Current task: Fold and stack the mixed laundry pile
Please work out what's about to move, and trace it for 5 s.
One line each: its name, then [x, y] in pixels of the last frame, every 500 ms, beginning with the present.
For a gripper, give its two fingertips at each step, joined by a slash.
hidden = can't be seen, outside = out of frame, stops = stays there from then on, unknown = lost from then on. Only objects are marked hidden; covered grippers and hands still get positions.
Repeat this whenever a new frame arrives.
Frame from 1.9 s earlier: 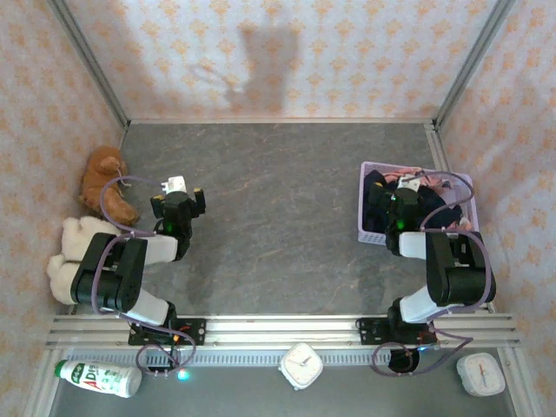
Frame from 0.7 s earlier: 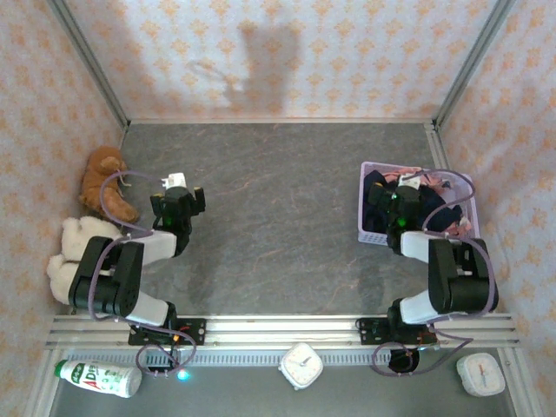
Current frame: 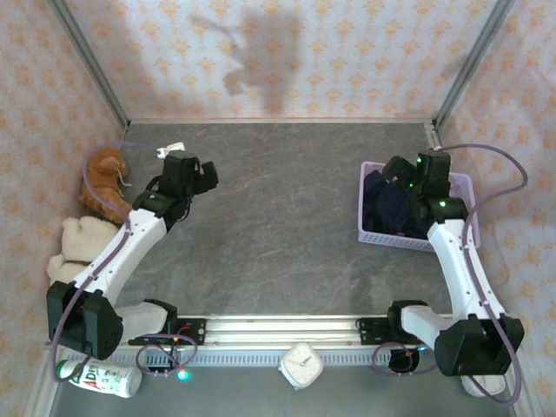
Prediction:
navy blue T-shirt: [407, 207] [407, 207] [403, 198] [353, 131] [299, 155] [283, 194] stops
lilac plastic laundry basket: [417, 207] [417, 207] [417, 207] [417, 207] [417, 207] [417, 207] [417, 207] [424, 207] [421, 193] [416, 175] [410, 158]
pink patterned garment: [412, 203] [412, 203] [412, 203] [412, 203] [412, 203] [412, 203] [412, 203] [419, 202] [417, 187] [412, 170] [407, 152]
robot's left gripper: [174, 178]/[206, 169] [208, 202]/[237, 188] [217, 198]/[246, 184] [227, 176]/[254, 160] [187, 186]/[212, 165] [206, 201]/[232, 182] [228, 195]/[256, 180] [229, 191]/[258, 176] [227, 192]/[256, 178] [219, 194]/[249, 180] [229, 191]/[258, 177]
robot's right gripper: [394, 166]/[421, 184] [386, 198]/[409, 215] [403, 182]/[404, 183] [394, 79]/[395, 80] [293, 123]/[293, 123] [312, 173]/[335, 179] [352, 216]/[375, 217] [367, 213]/[384, 215] [356, 179]/[359, 180] [370, 125]/[388, 135] [359, 182]/[371, 188]

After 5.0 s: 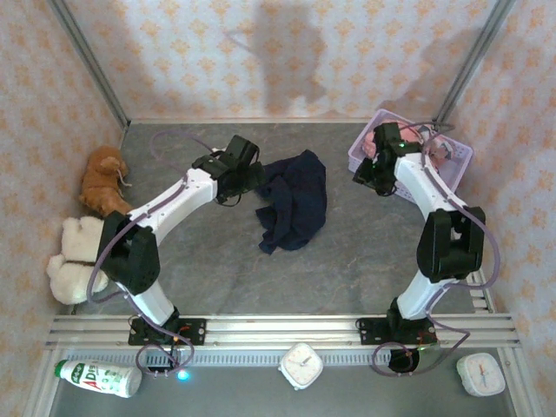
navy blue T-shirt: [285, 195] [285, 195] [285, 195] [285, 195] [288, 183] [298, 174] [310, 167] [306, 153] [289, 165] [277, 198] [277, 205]
robot's left gripper: [229, 191]/[258, 178] [230, 200]/[259, 188] [251, 218]/[282, 219] [281, 225]/[281, 225] [266, 200]/[266, 200] [237, 79]/[237, 79] [238, 136]/[238, 136] [225, 93]/[225, 93] [201, 71]/[201, 71] [207, 153]/[235, 145] [229, 198]/[257, 187]
robot's right gripper: [359, 181]/[371, 187] [350, 156]/[358, 159] [355, 162]/[368, 168] [335, 211]/[349, 218] [323, 203]/[323, 203] [370, 76]/[370, 76] [348, 138]/[348, 138] [384, 84]/[384, 84] [344, 80]/[344, 80] [326, 149]/[338, 156] [323, 194]/[338, 198]

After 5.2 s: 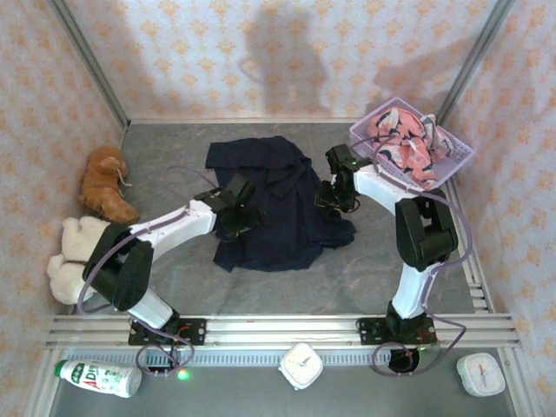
navy blue T-shirt: [277, 205] [273, 203] [264, 198] [263, 194] [269, 191] [276, 189] [279, 188] [279, 190] [281, 191] stops
robot's left gripper: [241, 228]/[260, 220] [227, 226]/[238, 222] [211, 161]/[234, 158] [226, 209]/[249, 199] [222, 227]/[242, 216] [202, 206]/[223, 198] [193, 203]/[217, 195] [188, 215]/[214, 205] [195, 222]/[219, 211] [199, 219]/[223, 208] [211, 241]/[232, 234]
robot's right gripper: [321, 203]/[334, 207] [354, 204]/[355, 204] [316, 220]/[334, 223] [300, 171]/[316, 176] [312, 164]/[312, 164] [357, 188]/[358, 188] [342, 202]/[360, 210] [306, 218]/[320, 220] [333, 202]/[333, 202] [396, 248]/[396, 248] [389, 244]/[389, 244]

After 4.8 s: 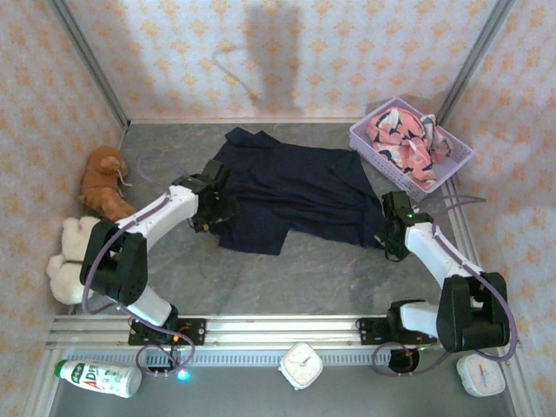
navy blue T-shirt: [284, 191] [283, 193] [288, 178] [280, 175] [271, 164] [264, 122] [253, 108] [254, 156] [261, 193] [261, 193] [266, 193]
robot's left gripper: [207, 224]/[232, 215] [220, 243]/[228, 241] [219, 169]/[220, 169] [175, 83]/[175, 83] [191, 192]/[191, 192] [199, 89]/[199, 89] [120, 19]/[120, 19] [177, 230]/[186, 217] [171, 200]/[183, 183] [187, 187]/[197, 176] [178, 204]/[191, 194]
robot's right gripper: [391, 245]/[391, 245] [389, 244]/[389, 244] [377, 179]/[377, 179] [394, 76]/[394, 76] [373, 174]/[373, 174] [349, 83]/[349, 83] [372, 18]/[372, 18] [366, 196]/[371, 199] [354, 188]/[369, 198] [330, 183]/[343, 191] [349, 181]/[362, 190]

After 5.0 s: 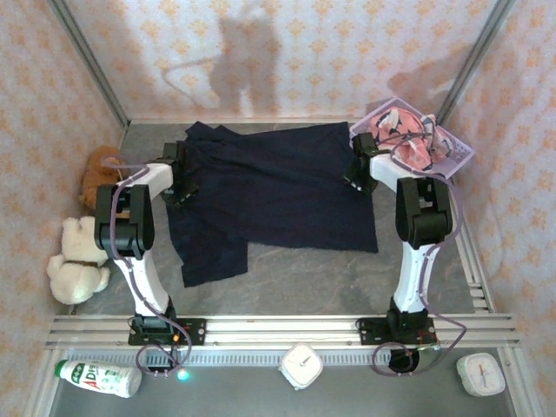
navy blue T-shirt: [266, 193] [266, 193] [266, 193] [266, 193] [266, 193] [266, 194] [266, 195] [268, 182] [268, 174] stops
robot's left gripper: [178, 204]/[191, 194] [172, 195]/[196, 183] [175, 251]/[197, 237] [183, 280]/[196, 270] [184, 282]/[184, 282] [188, 272]/[188, 272] [185, 254]/[185, 254] [184, 201]/[184, 201] [185, 163]/[186, 163] [178, 161]/[202, 149] [173, 205]/[195, 192]
robot's right gripper: [349, 181]/[363, 190] [348, 174]/[365, 184] [352, 214]/[379, 228] [352, 225]/[378, 241] [358, 225]/[384, 242] [364, 240]/[380, 252] [375, 245]/[375, 245] [374, 214]/[374, 214] [367, 184]/[367, 185] [358, 162]/[376, 174] [363, 196]/[381, 207]

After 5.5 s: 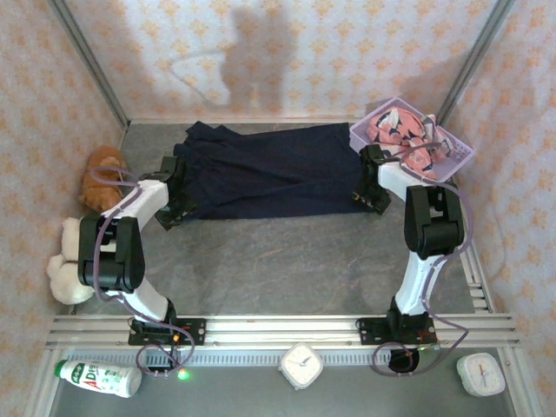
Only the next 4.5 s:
navy blue T-shirt: [268, 172] [268, 172] [270, 169] [271, 172] [271, 175] [269, 203] stops
robot's left gripper: [171, 223]/[187, 212] [173, 219]/[178, 214] [165, 205]/[172, 201] [180, 196]/[189, 190] [195, 205]/[202, 200] [187, 240]/[195, 233] [193, 243]/[205, 232] [211, 245]/[220, 238] [214, 243]/[219, 240] [215, 240]/[215, 240]
robot's right gripper: [359, 199]/[375, 209] [364, 200]/[375, 207] [367, 199]/[374, 203] [365, 189]/[378, 197] [348, 191]/[359, 199] [353, 217]/[364, 226] [347, 200]/[361, 211] [347, 197]/[361, 207] [350, 198]/[364, 208] [352, 200]/[366, 211]

